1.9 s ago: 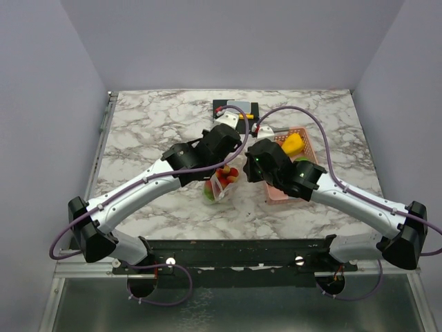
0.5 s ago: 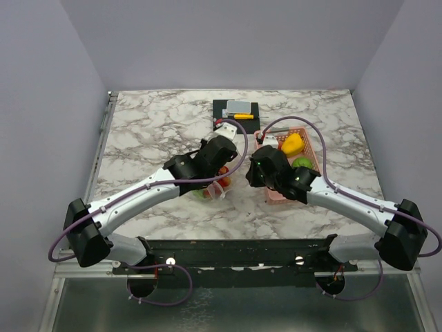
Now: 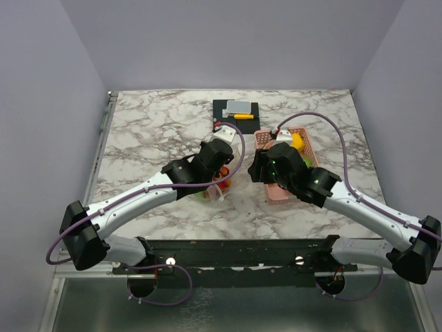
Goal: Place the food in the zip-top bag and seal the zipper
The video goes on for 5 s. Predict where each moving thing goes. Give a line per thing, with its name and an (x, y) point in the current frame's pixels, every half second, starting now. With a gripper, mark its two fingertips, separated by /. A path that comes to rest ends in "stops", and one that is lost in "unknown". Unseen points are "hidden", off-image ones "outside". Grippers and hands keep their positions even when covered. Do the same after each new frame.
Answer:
yellow lemon: hidden (271, 173) (271, 173) (271, 173) (271, 173) (272, 173) (271, 170) (269, 162) (262, 158) (238, 168) (228, 170)
robot's right gripper: (249, 169)/(262, 168) (269, 165)/(285, 165) (279, 164)/(294, 165) (269, 164)/(286, 166) (266, 167)/(283, 170) (266, 169)/(280, 171) (272, 165)/(281, 167) (274, 157)/(284, 159) (261, 158)/(270, 157) (236, 168)/(245, 164) (225, 170)/(235, 166)

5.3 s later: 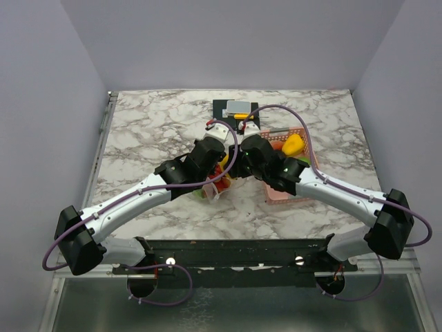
yellow lemon: (227, 167) (227, 170) (226, 174) stops
round green fruit: (302, 165) hidden hidden hidden hidden (302, 165) (302, 165) (300, 166) (300, 166) (298, 160) (289, 153)
robot's right gripper: (227, 166)/(238, 163) (223, 167)/(242, 162) (238, 156)/(257, 153) (261, 158)/(282, 157) (282, 163)/(303, 163) (290, 161)/(314, 163) (291, 164)/(314, 166) (292, 162)/(313, 164) (296, 161)/(309, 163) (296, 156)/(309, 158) (288, 148)/(301, 150)

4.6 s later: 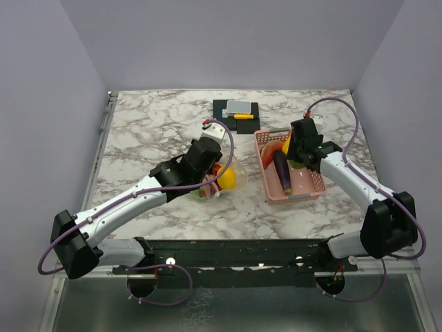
round green fruit: (298, 159) (287, 151) (257, 158) (238, 162) (226, 164) (220, 165) hidden hidden hidden hidden hidden
robot's right gripper: (295, 154)/(308, 156) (285, 147)/(298, 149) (258, 156)/(270, 154) (227, 164)/(239, 160) (218, 162)/(230, 158) (213, 156)/(226, 154) (210, 154)/(226, 154) (209, 151)/(229, 151) (221, 154)/(240, 153) (249, 160)/(270, 159) (272, 168)/(292, 168)

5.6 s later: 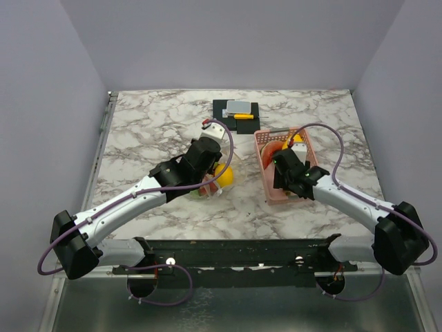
purple eggplant: hidden hidden hidden (276, 145) (267, 150) (259, 163) (240, 178) (235, 180) (230, 179) (225, 177) (223, 178)
robot's right gripper: (280, 181)/(297, 183) (280, 186)/(293, 187) (283, 186)/(289, 186) (282, 168)/(288, 168) (272, 172)/(277, 171) (270, 185)/(275, 183) (257, 198)/(261, 194) (253, 197)/(257, 193) (251, 198)/(256, 193) (241, 190)/(247, 182) (236, 189)/(246, 177)

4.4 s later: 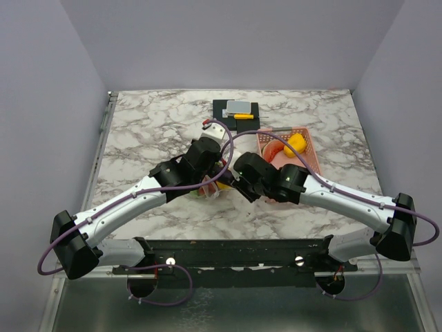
yellow lemon: (224, 177) (223, 174) (224, 175) (225, 176) (225, 176) (225, 176) (225, 176) (224, 178) (220, 183) (217, 185) (215, 186)
robot's right gripper: (243, 191)/(248, 184) (235, 189)/(244, 177) (241, 180)/(256, 168) (248, 183)/(269, 175) (249, 190)/(269, 189) (242, 187)/(257, 189) (244, 185)/(246, 186) (237, 180)/(237, 180) (223, 180)/(224, 179) (214, 178)/(215, 178) (209, 174)/(210, 174)

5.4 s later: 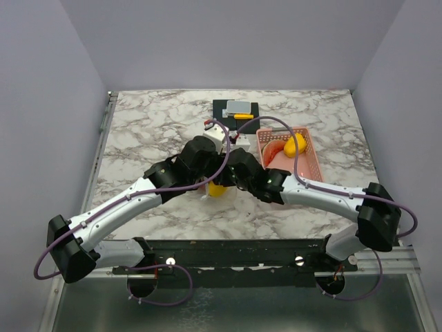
yellow bell pepper: (295, 145) (295, 145) (295, 145) hidden (294, 147) (294, 147) (294, 147) (295, 147) (288, 149) (276, 153) (264, 157)
robot's right gripper: (210, 173)/(218, 173) (223, 170)/(238, 168) (259, 163)/(281, 163) (279, 151)/(302, 156) (285, 141)/(305, 153) (287, 136)/(304, 151) (286, 141)/(302, 154) (293, 142)/(303, 151) (293, 142)/(305, 150) (286, 140)/(299, 146) (261, 155)/(272, 156)

